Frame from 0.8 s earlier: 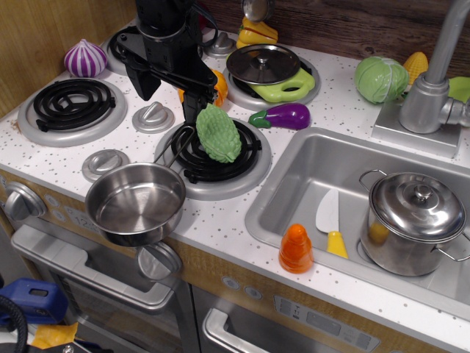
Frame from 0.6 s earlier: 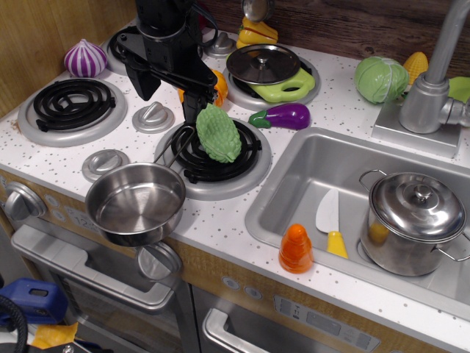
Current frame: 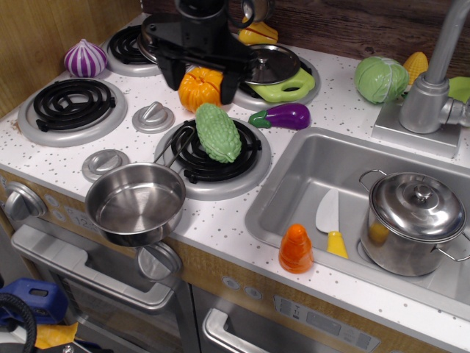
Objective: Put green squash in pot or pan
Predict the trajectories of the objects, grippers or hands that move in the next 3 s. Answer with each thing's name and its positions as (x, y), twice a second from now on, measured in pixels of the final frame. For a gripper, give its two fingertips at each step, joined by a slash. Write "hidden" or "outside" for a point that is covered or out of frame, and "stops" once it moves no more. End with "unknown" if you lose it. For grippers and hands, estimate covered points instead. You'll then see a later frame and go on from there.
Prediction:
bumpy green squash: (218, 134) (218, 134) (220, 133) (227, 135) (208, 121) (178, 118) (151, 149)
black robot gripper: (175, 90)/(225, 104) (188, 102)/(240, 106) (197, 121)/(248, 120) (203, 141)/(252, 138) (183, 130)/(232, 131) (151, 126)/(203, 128) (121, 156)/(177, 155)

